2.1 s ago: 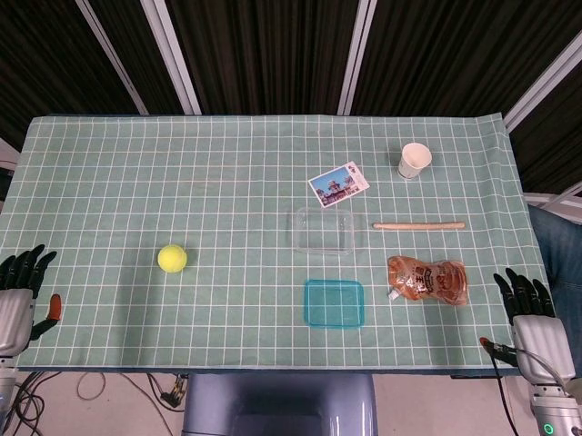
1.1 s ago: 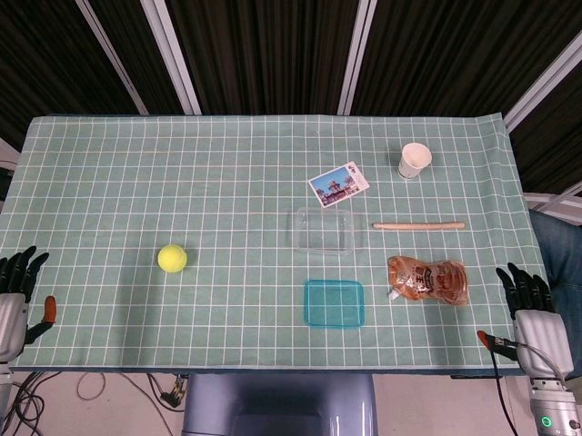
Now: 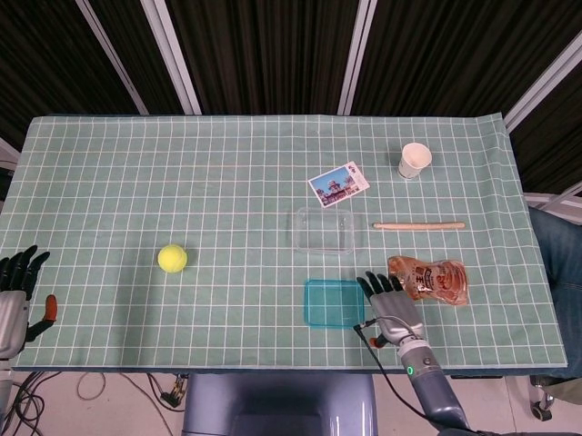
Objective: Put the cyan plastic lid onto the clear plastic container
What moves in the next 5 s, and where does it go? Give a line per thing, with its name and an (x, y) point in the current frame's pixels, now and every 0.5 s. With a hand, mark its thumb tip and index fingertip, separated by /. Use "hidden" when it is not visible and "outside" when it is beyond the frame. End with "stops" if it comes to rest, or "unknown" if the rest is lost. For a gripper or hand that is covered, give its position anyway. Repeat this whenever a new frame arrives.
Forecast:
right robot hand: (372, 341)/(357, 278) (352, 337)/(339, 276) (343, 333)/(330, 273) (340, 331)/(329, 272) (340, 332)/(329, 273) (338, 332)/(327, 273) (337, 332)/(325, 272) stops

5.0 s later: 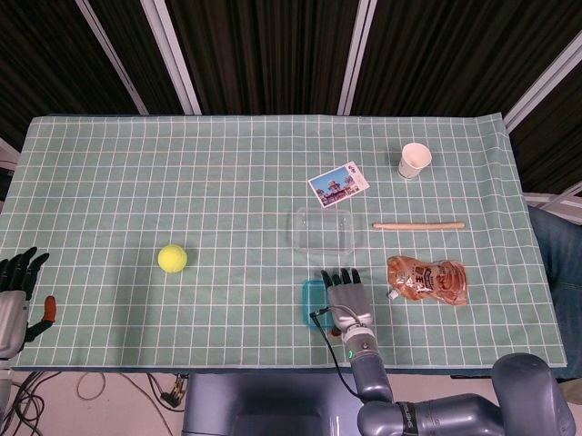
cyan plastic lid: (332, 303) (332, 302) (330, 302) (330, 300) (335, 288) (347, 267) (347, 243) (339, 227) (332, 225) (327, 227) (326, 228)
right robot hand: (333, 331)/(322, 272) (333, 329)/(322, 270) (332, 329)/(322, 271) (332, 327)/(321, 268) (335, 318)/(327, 255) (345, 297)/(341, 232) (346, 272)/(341, 209) (338, 253)/(333, 193) (331, 251)/(326, 192) (327, 252)/(321, 195) (326, 253)/(320, 196)

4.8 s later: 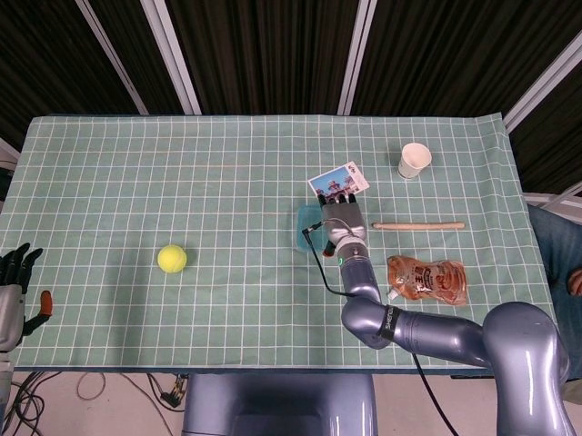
right robot hand: (326, 253)/(320, 196) (326, 253)/(321, 196) (325, 254)/(320, 197) (324, 253)/(319, 197) (323, 253)/(317, 197) (322, 254)/(316, 197) (322, 255)/(316, 198) (323, 251)/(319, 199) (330, 249)/(326, 198) (333, 227)/(329, 180) (339, 220)/(336, 199)

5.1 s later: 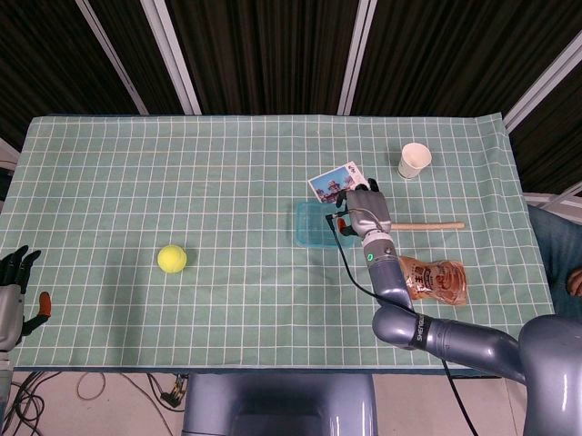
right robot hand: (340, 220)/(338, 205) (347, 224)/(347, 220) (348, 235)/(347, 231) (345, 240)/(344, 236) (345, 243)/(344, 238) (343, 244)/(343, 240) (340, 244)/(340, 239) (339, 234)/(339, 229) (341, 213)/(342, 208) (341, 208)/(342, 204) (342, 208)/(343, 204)

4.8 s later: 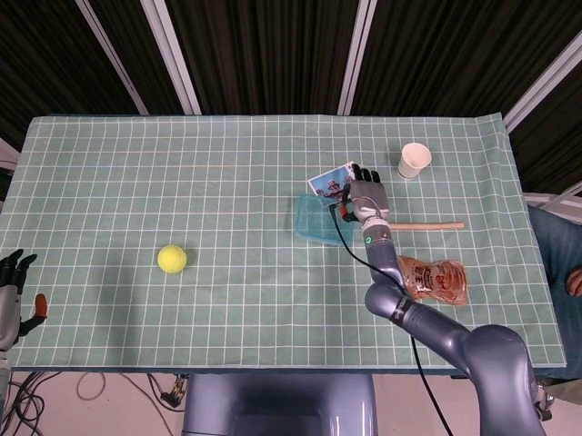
cyan plastic lid: (325, 220) (325, 217) (322, 220) (321, 223) (309, 231) (308, 230) (309, 231) (308, 232) (309, 228) stops
clear plastic container: (324, 223) (324, 221) (321, 222) (320, 225) (309, 233) (308, 232) (309, 232) (308, 234) (309, 231) stops
right robot hand: (343, 207)/(344, 203) (341, 209)/(342, 204) (339, 212)/(340, 207) (336, 217)/(337, 213) (317, 226)/(318, 221) (301, 238)/(300, 232) (294, 241)/(293, 237) (291, 247)/(291, 243) (295, 241)/(294, 236) (303, 225)/(304, 220) (297, 216)/(297, 211)

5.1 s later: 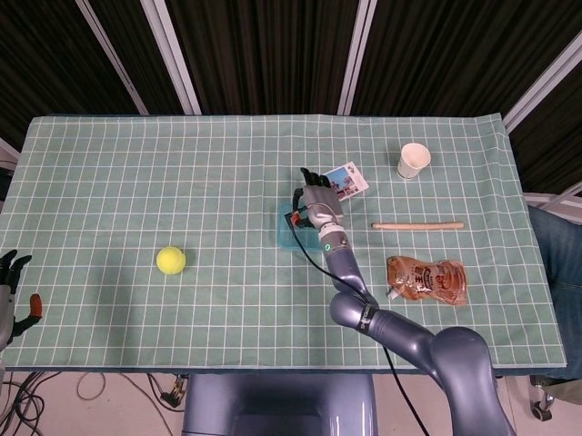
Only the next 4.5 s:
right robot hand: (295, 214)/(295, 210) (290, 214)/(291, 209) (289, 213)/(290, 209) (290, 215)/(291, 211) (291, 216)/(291, 212) (291, 217)/(292, 212) (290, 218)/(291, 213) (329, 224)/(329, 184) (403, 275)/(404, 221) (450, 313)/(453, 261)

